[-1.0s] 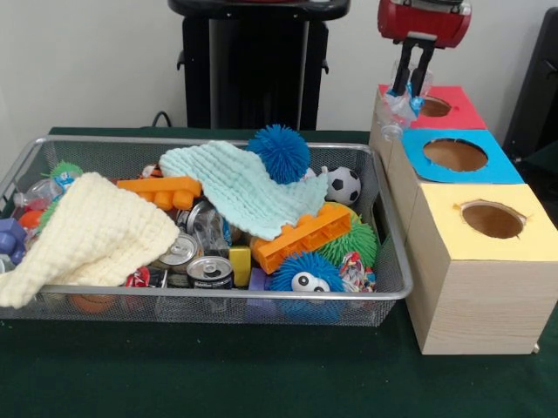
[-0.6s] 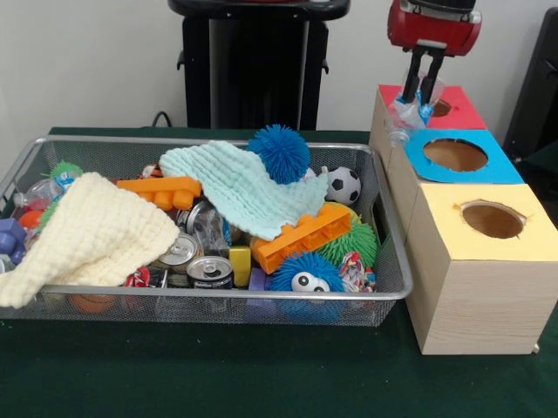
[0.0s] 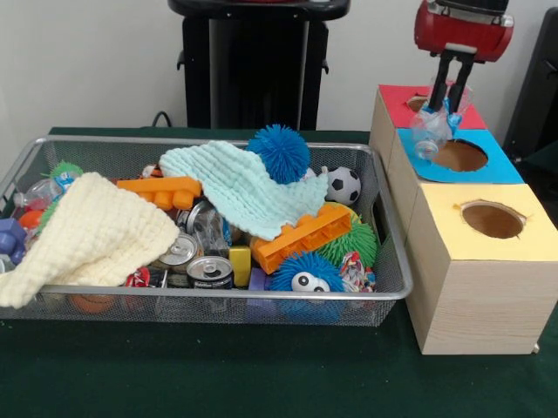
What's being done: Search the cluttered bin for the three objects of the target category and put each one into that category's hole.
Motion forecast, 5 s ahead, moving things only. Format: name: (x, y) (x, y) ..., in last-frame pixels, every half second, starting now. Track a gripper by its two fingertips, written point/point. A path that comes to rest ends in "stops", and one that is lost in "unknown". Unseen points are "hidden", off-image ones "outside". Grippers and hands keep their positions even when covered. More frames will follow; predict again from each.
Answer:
crushed clear plastic bottle with blue label: (439, 118) (463, 118) (469, 122) (468, 122) (460, 134) hidden hidden hidden hidden hidden hidden
gripper: (441, 111)/(441, 111) (464, 109)/(464, 109) (471, 112)/(471, 112) (468, 113)/(468, 113) (470, 111)/(459, 109) (483, 113)/(450, 107) (483, 114)/(450, 109) (460, 118)/(427, 112) (415, 119)/(380, 111) (378, 123)/(342, 115) (342, 128)/(306, 120)

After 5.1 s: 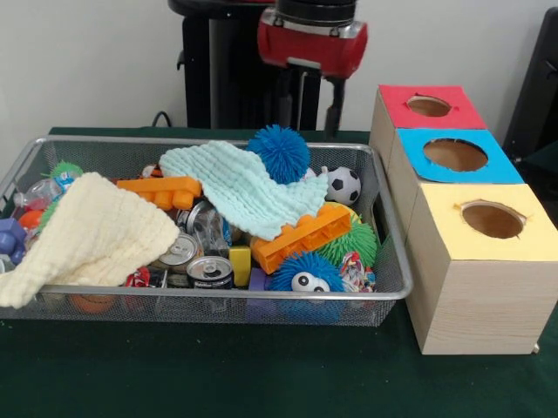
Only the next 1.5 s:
gripper: (319, 134)/(284, 126) (245, 172)/(211, 164) (230, 211)/(196, 205) (247, 222)/(214, 218)

